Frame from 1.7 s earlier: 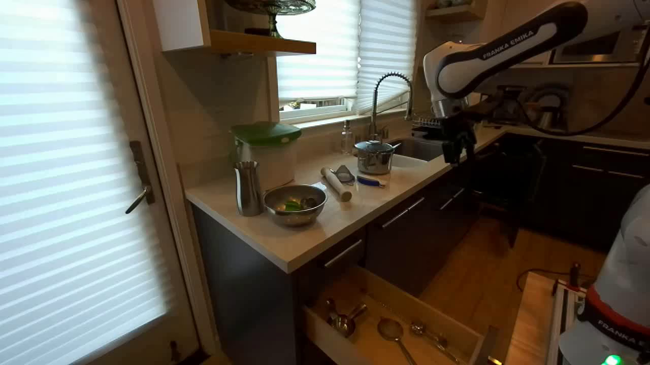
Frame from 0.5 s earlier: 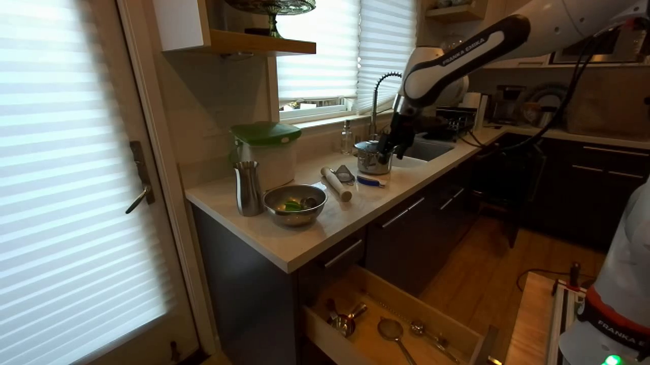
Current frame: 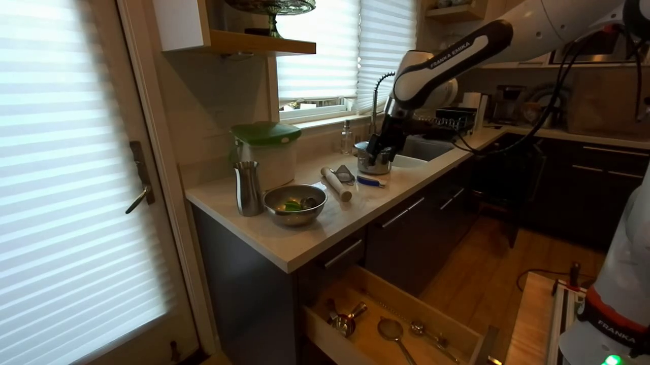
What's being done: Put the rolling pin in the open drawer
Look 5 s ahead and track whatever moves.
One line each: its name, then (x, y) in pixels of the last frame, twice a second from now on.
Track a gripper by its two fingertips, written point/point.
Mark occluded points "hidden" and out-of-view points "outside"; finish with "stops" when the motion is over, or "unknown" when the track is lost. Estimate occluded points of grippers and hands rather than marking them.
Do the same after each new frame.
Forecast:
wooden rolling pin: (336, 184) (336, 184) (336, 184) (336, 184) (336, 183) (331, 178) (327, 174) (329, 167) (338, 158) (350, 151) (370, 148)
gripper: (390, 161)/(373, 164) (372, 171)/(353, 173) (363, 178)/(342, 182) (357, 187)/(336, 189) (350, 192)/(334, 194) (345, 193)/(338, 194) (339, 180)/(332, 181) (336, 170)/(328, 170) (346, 159)/(338, 159) (370, 148)/(362, 147) (393, 140)/(385, 140)

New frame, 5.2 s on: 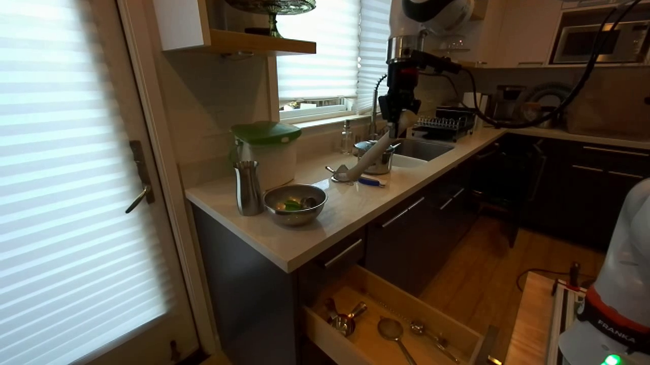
wooden rolling pin: (379, 148) (383, 151) (387, 172) (392, 194) (401, 221) (415, 248) (412, 255) (410, 277) (409, 288) (408, 292) (408, 296)
gripper: (403, 138)/(395, 139) (407, 140)/(399, 140) (416, 144)/(408, 146) (412, 168)/(405, 170) (430, 203)/(421, 206) (440, 234)/(432, 237) (434, 238)/(426, 242) (431, 270)/(423, 274) (433, 284)/(424, 288) (432, 290)/(423, 294) (427, 294)/(419, 299)

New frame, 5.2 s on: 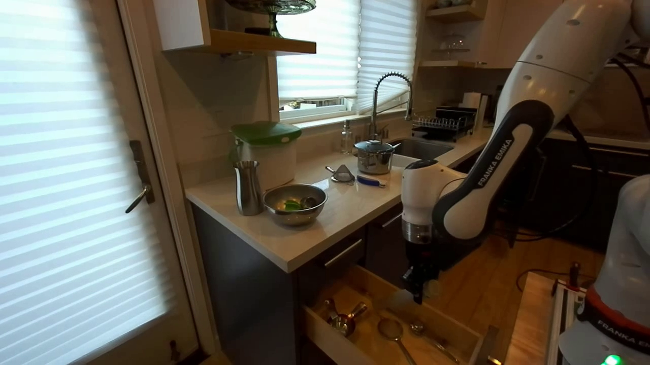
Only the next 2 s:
wooden rolling pin: (407, 297) (406, 300) (396, 307) (385, 320) (375, 333)
gripper: (426, 296)/(419, 302) (427, 296)/(420, 302) (416, 307)/(409, 313) (414, 327)/(403, 335) (407, 338)/(404, 340)

